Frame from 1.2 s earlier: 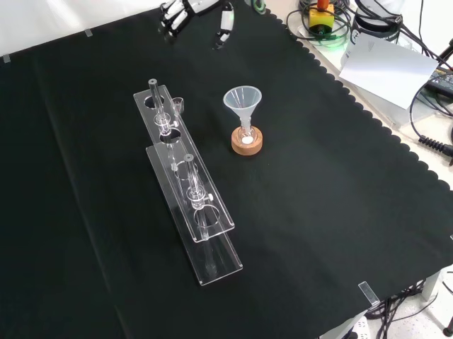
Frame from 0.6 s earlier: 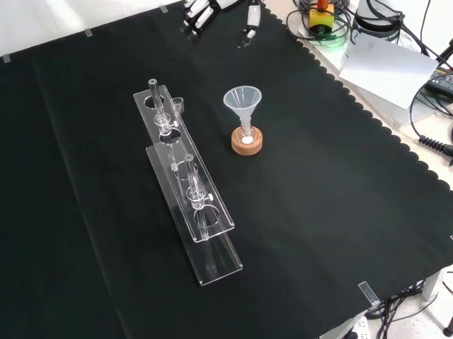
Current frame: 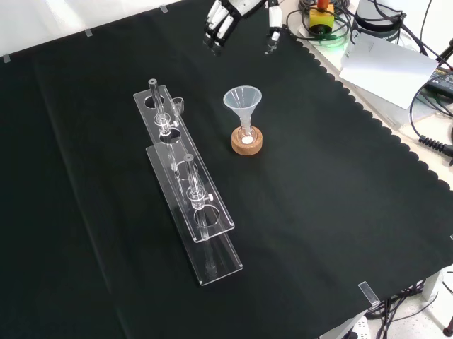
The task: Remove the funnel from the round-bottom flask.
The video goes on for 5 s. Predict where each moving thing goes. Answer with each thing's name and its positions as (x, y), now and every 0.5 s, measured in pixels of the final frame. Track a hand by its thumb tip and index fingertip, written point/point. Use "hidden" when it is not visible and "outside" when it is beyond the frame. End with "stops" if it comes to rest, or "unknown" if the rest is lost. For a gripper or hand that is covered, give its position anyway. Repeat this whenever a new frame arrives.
translucent plastic funnel: (243, 105) (243, 105) (243, 105) (243, 105) (243, 105) (243, 105) (243, 105) (245, 105) (247, 101) (250, 93) (249, 84)
white and black robot hand: (269, 52)/(217, 52) (273, 61)/(217, 64) (276, 71)/(218, 76) (278, 81)/(218, 87) (276, 88)/(216, 95) (275, 95)/(215, 103) (275, 101)/(216, 110) (275, 106)/(217, 116) (274, 104)/(226, 111) (273, 98)/(240, 102) (272, 90)/(239, 94)

